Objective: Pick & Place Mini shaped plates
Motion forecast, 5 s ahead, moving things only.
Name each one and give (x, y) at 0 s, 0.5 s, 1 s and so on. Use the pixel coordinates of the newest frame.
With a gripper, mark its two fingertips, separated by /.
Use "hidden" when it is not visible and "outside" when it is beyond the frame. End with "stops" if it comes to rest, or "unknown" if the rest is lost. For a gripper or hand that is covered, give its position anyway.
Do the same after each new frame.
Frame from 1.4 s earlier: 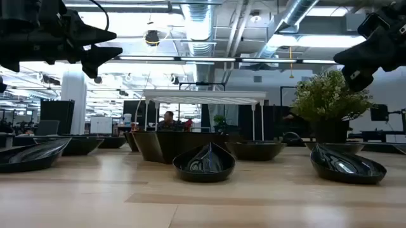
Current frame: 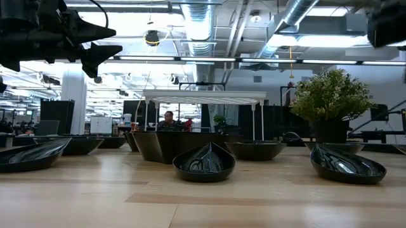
black teardrop mini plate: (405, 152) (405, 152) (405, 152) (405, 152) (405, 152) (404, 156) hidden (339, 9) (296, 4) (265, 16) (251, 39)
robot's right gripper: outside outside outside outside outside outside outside (365, 19)/(365, 19) outside (251, 21)/(251, 21) (245, 38)/(245, 38)

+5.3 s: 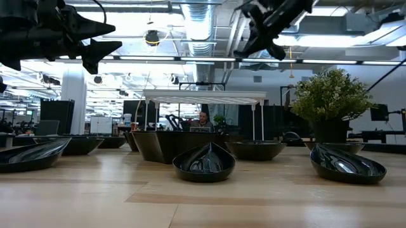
black teardrop mini plate: (242, 54) (246, 67) (249, 79) (251, 90) stops
robot's right gripper: (240, 56)/(240, 56) (247, 82)/(247, 82) (250, 91)/(250, 91) (249, 93)/(249, 93) (249, 95)/(250, 95) (251, 87)/(252, 88) (261, 51)/(261, 51) (269, 23)/(269, 23) (290, 11)/(290, 11) (314, 25)/(315, 25) (261, 54)/(261, 54)

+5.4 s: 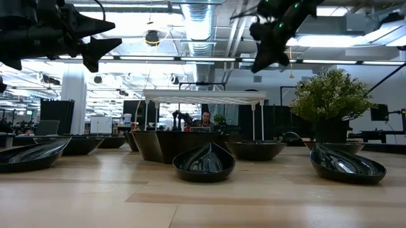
robot's right gripper: (248, 72)/(248, 72) (244, 87)/(244, 87) (245, 88)/(246, 88) (246, 93)/(246, 93) (245, 92)/(245, 92) (245, 93)/(245, 93) (245, 93)/(245, 93) (239, 97)/(239, 97) (236, 92)/(236, 92) (237, 93)/(237, 93) (237, 96)/(237, 96)

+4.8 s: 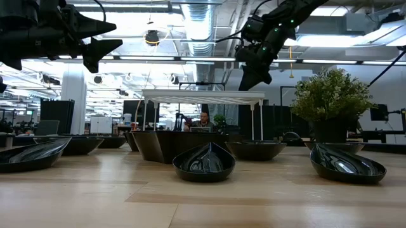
robot's right gripper: (236, 93)/(236, 93) (237, 96)/(237, 96) (236, 95)/(236, 95) (234, 91)/(234, 91) (237, 90)/(237, 90) (254, 65)/(254, 65) (303, 32)/(303, 32) (346, 76)/(346, 76) (352, 90)/(352, 90) (385, 107)/(385, 117) (354, 121)/(360, 139)

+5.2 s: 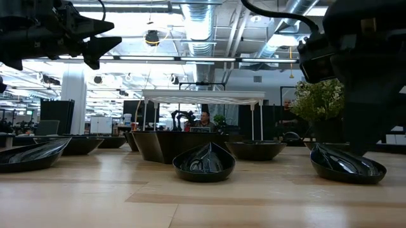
black teardrop mini plate: (346, 166) (346, 166) (349, 167) (359, 161) (353, 146) (324, 93) (263, 27) (250, 43) (239, 68) (241, 75) (243, 82)
robot's right gripper: (352, 131)/(359, 149) (351, 145)/(357, 159) (347, 158)/(353, 170) (349, 164)/(351, 167) (343, 156)/(343, 157) (303, 67)/(303, 67) (255, 31)/(255, 31) (244, 44)/(244, 44) (235, 70)/(235, 70) (240, 84)/(240, 84) (239, 83)/(239, 83)

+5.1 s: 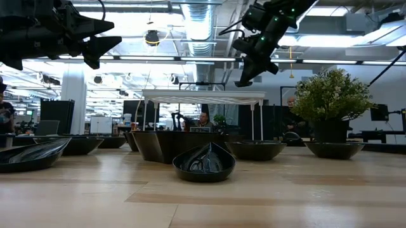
black teardrop mini plate: (243, 84) (243, 84) (243, 83) (242, 86) (242, 92) stops
robot's left gripper: (120, 63)/(113, 53) (120, 63)/(113, 53) (120, 63)/(113, 53) (120, 63)/(113, 53) (120, 62)/(113, 53) (120, 62)/(113, 53) (120, 62)/(113, 53) (120, 61)/(113, 52) (119, 56)/(112, 46) (117, 14)/outside (138, 25)/(124, 5)
robot's right gripper: (239, 83)/(239, 83) (239, 83)/(239, 83) (239, 83)/(239, 83) (238, 82)/(238, 82) (234, 81)/(236, 82) (230, 79)/(231, 80) (221, 69)/(222, 71) (261, 43)/(263, 45) (302, 19)/(302, 22) (318, 15)/(317, 20) (324, 19)/(322, 23)

